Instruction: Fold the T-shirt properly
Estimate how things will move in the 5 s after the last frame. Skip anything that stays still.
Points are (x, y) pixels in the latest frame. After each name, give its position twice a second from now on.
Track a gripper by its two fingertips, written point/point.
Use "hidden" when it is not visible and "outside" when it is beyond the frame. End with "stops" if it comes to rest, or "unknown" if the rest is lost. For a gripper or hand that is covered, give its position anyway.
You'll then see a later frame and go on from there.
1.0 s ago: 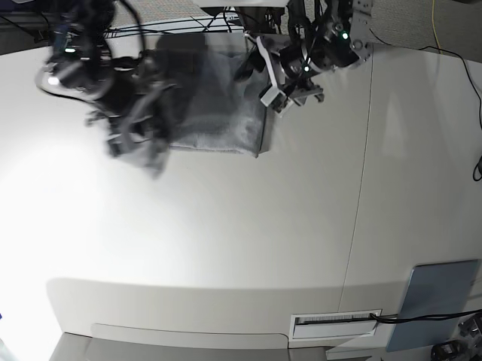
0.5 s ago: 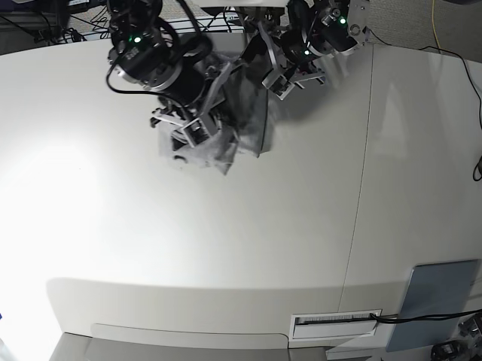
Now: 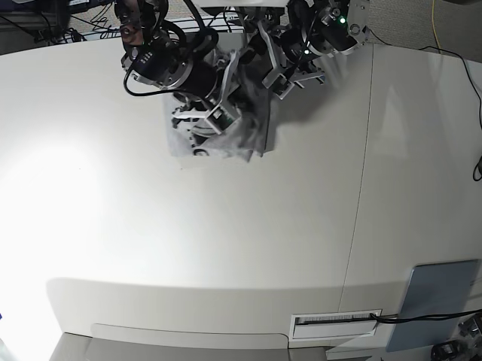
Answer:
gray T-shirt with black lettering: (219, 105) (222, 105) (223, 105) (223, 105) (223, 105) (223, 105) (224, 104) (231, 102) (236, 101) stops
robot's left gripper: (262, 80)/(240, 63) (278, 86)/(255, 71) (245, 102)/(223, 82) (223, 106)/(199, 86) (201, 91)/(182, 75) (206, 98)/(188, 85) (217, 88)/(216, 87) (302, 76)/(301, 75) (361, 96)/(337, 87) (282, 121)/(261, 101) (237, 137)/(217, 117)
robot's right gripper: (252, 99)/(249, 102) (275, 101)/(262, 116) (205, 146)/(189, 155) (116, 144)/(99, 148) (105, 142)/(89, 146) (104, 137)/(88, 141) stops

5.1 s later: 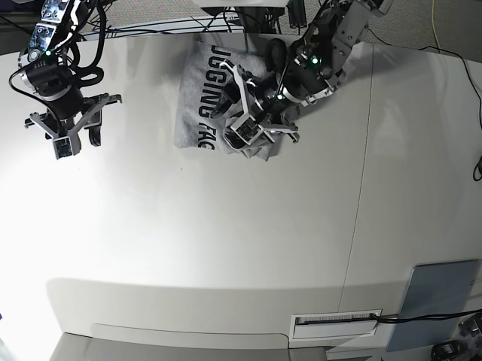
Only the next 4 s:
gray T-shirt with black lettering: (236, 101) (249, 109) (256, 112) (260, 111) (263, 110) (262, 127) (262, 144) (258, 147) (258, 147)
robot's left gripper: (235, 138)/(216, 119) (262, 155)/(260, 153) (333, 181)/(313, 172) (292, 123)/(291, 123) (278, 64)/(277, 63) (287, 76)/(287, 75) (311, 150)/(310, 150) (307, 168)/(306, 168) (353, 110)/(352, 110)
robot's right gripper: (102, 135)/(86, 139) (102, 135)/(86, 139) (102, 135)/(86, 139) (122, 143)/(118, 144) (180, 158)/(180, 158) (185, 147)/(184, 147) (193, 112)/(193, 112) (194, 104)/(194, 104) (109, 73)/(108, 73)

